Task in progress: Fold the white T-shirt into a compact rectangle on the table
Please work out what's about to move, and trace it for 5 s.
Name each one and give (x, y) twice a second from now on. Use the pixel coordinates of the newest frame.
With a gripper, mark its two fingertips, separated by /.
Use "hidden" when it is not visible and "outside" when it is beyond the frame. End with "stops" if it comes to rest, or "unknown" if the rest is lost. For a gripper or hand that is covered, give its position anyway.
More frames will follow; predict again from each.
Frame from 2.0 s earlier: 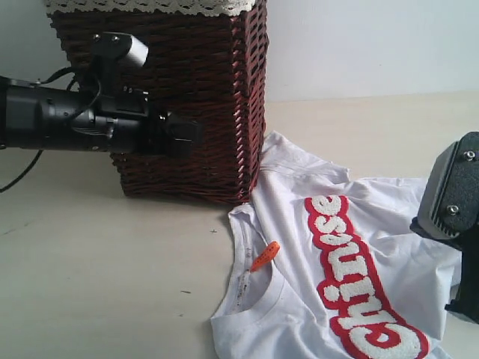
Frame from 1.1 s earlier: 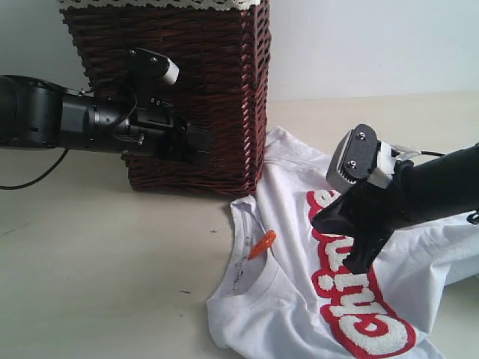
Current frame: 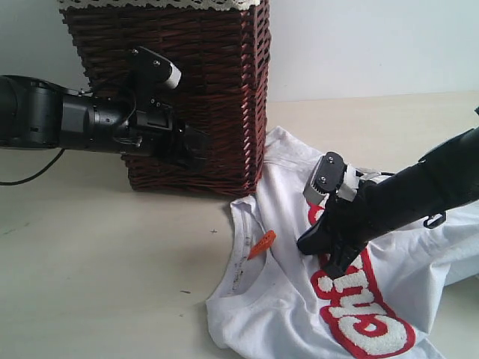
white T-shirt with red lettering: (356, 259) (357, 260) (355, 262) (358, 264) (360, 262) (361, 258) (362, 255) (360, 252) (359, 248) (358, 243) (358, 239)
dark brown wicker basket: (175, 88) (175, 88) (156, 88) (164, 91) (179, 91) (194, 90) (204, 89) (206, 89) (208, 88) (171, 84) (170, 81)
robot's left gripper: (231, 143)/(232, 143) (200, 143)/(201, 144) (146, 135)/(146, 136) (77, 85)/(77, 85) (224, 88)/(224, 88) (150, 74)/(151, 74) (270, 88)/(271, 88) (342, 132)/(342, 132) (342, 115)/(343, 116) (269, 96)/(269, 96) (315, 67)/(315, 67)
robot's right gripper: (278, 276)/(278, 276) (291, 291)/(291, 291) (292, 292)/(293, 292) (300, 290)/(301, 290) (295, 263)/(295, 263) (292, 261)/(292, 260) (291, 259)/(291, 259) (300, 240)/(300, 240) (310, 249)/(310, 249) (319, 241)/(319, 241) (312, 192)/(312, 192)

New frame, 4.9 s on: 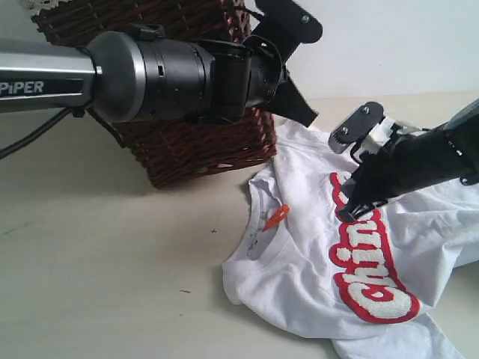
dark brown wicker basket: (166, 81) (187, 81) (169, 82) (156, 86) (144, 89) (136, 91) stops
robot's left gripper: (294, 80)/(295, 80) (312, 71)/(312, 71) (284, 72)/(285, 72) (263, 92)/(263, 93) (253, 62)/(253, 62) (365, 81)/(366, 81) (347, 169)/(347, 169) (351, 198)/(352, 198) (332, 207)/(333, 207) (340, 236)/(340, 235) (310, 226)/(310, 226)
robot's right gripper: (317, 217)/(317, 217) (309, 155)/(309, 155) (303, 162)/(304, 162) (303, 163)/(303, 162) (303, 163)/(303, 162) (310, 168)/(311, 168) (397, 100)/(398, 100) (469, 119)/(469, 119) outside outside outside

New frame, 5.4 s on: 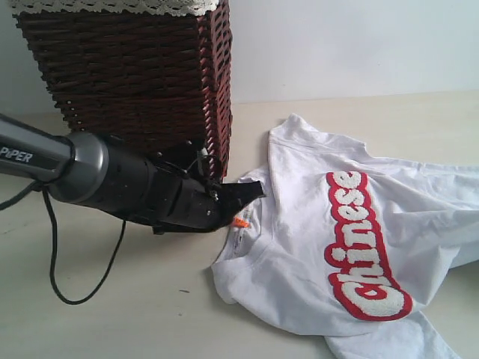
white T-shirt with red lettering: (352, 238) (352, 238) (352, 238) (336, 238) (320, 239) stops
robot's left gripper: (258, 221)/(258, 221) (257, 219)/(257, 218) (284, 236)/(284, 236) (253, 240)/(253, 240) (243, 213)/(243, 214) (61, 97)/(62, 97) (62, 273)/(63, 273) (56, 277)/(57, 278) outside outside outside

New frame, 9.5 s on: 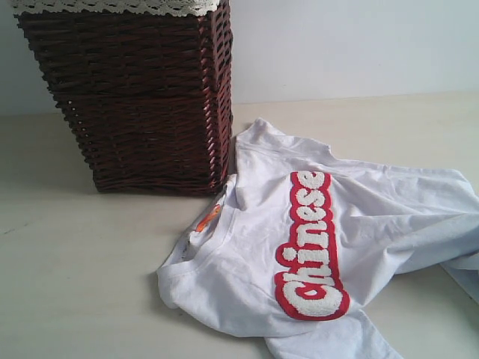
white T-shirt with red lettering: (320, 239) (320, 239) (320, 239) (324, 237) (330, 234) (337, 230) (341, 235) (341, 235) (341, 239) (341, 242) (341, 244)
robot's right gripper: outside outside (465, 180)/(465, 180) (442, 171)/(450, 164) (426, 219)/(443, 207) (458, 167)/(459, 166) (396, 179)/(400, 158) outside outside outside outside

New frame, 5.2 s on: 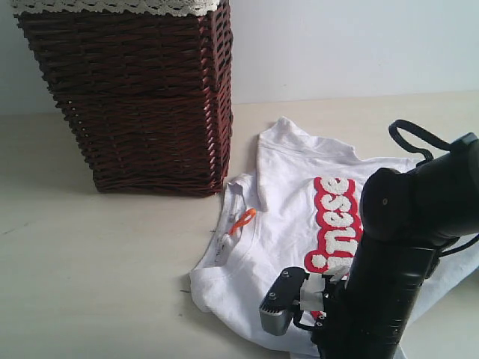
white T-shirt with red lettering: (341, 244) (340, 245) (340, 246) (340, 247) (341, 248) (335, 251) (332, 254) (330, 258) (330, 260) stops
robot's right gripper: outside outside outside outside outside outside outside outside (243, 353)/(249, 306) (230, 308)/(230, 308) (213, 356)/(213, 356)

